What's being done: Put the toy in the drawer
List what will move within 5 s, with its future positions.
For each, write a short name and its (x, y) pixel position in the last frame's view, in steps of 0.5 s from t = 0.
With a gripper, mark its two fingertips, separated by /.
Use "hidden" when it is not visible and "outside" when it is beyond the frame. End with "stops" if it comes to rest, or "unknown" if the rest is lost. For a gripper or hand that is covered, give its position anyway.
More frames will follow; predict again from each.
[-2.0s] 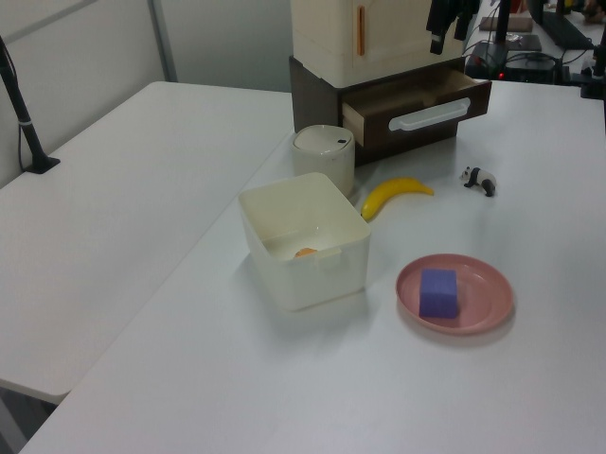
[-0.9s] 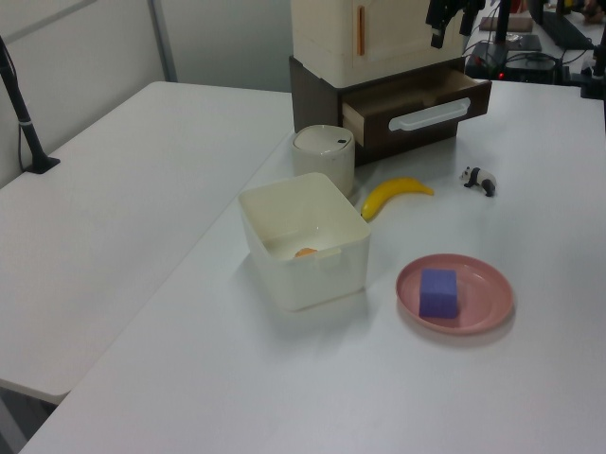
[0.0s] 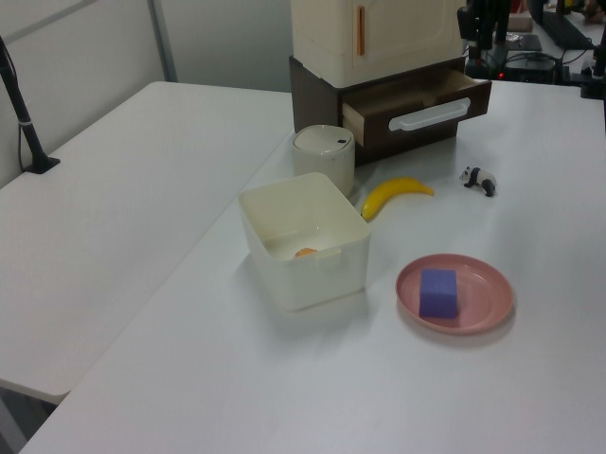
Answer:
panda toy: (479, 181) (479, 181) (479, 181) (479, 181) (479, 181) (479, 181) (479, 180) (481, 179) (475, 175) (452, 151) (424, 78)
gripper: (486, 48)/(474, 57) (483, 61)/(483, 61) (490, 72)/(489, 74) (495, 96)/(488, 112) (494, 135)/(486, 158) (498, 142)/(487, 169) (500, 156)/(488, 185) (499, 172)/(492, 189) (492, 173)/(487, 185) (468, 153)/(462, 166) (444, 84)/(432, 91)

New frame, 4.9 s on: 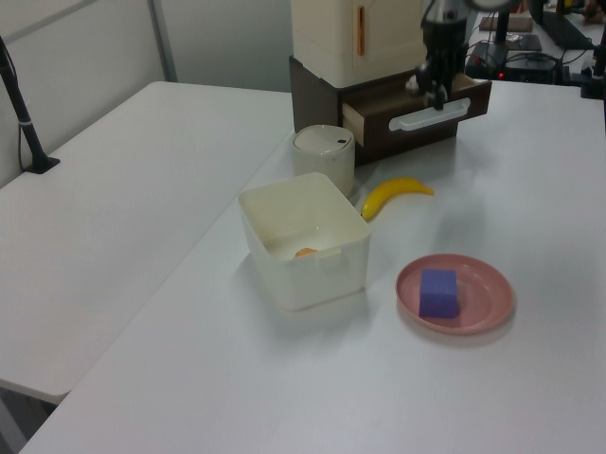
panda toy: (425, 88) (419, 49) (418, 54) (407, 92) (402, 104) stops
gripper: (445, 98)/(434, 106) (436, 55)/(423, 58) (426, 60)/(412, 63) (441, 56)/(409, 61) (442, 54)/(410, 60) (457, 47)/(424, 57) (474, 33)/(444, 46) (472, 28)/(443, 42) (475, 25)/(446, 37) (471, 25)/(442, 37) (470, 26)/(442, 38)

